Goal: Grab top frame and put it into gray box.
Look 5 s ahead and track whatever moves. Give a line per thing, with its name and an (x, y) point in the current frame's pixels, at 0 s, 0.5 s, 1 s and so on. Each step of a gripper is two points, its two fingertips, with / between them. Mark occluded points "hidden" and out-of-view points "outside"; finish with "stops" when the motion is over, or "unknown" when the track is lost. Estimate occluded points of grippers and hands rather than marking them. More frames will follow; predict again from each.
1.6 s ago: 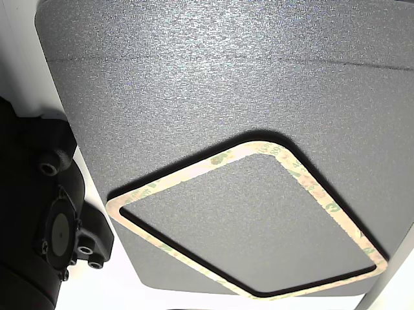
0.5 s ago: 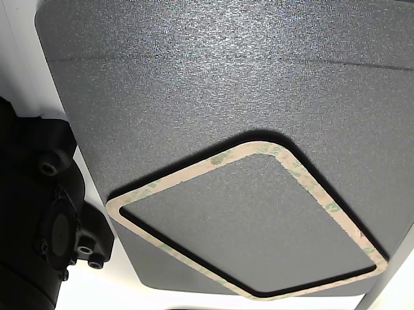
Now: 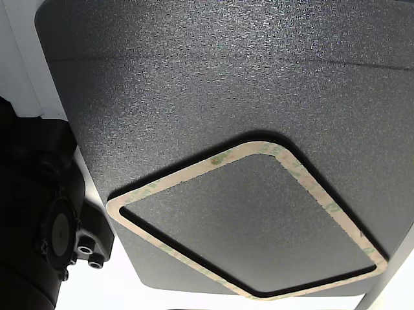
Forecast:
black robot gripper: outside outside outside (266, 289)/(330, 285) (278, 267)/(343, 258) (290, 245)/(357, 232) (297, 226)/(361, 211) (294, 212)/(351, 196) (291, 198)/(342, 181) (297, 191)/(334, 177) (309, 188)/(329, 180)

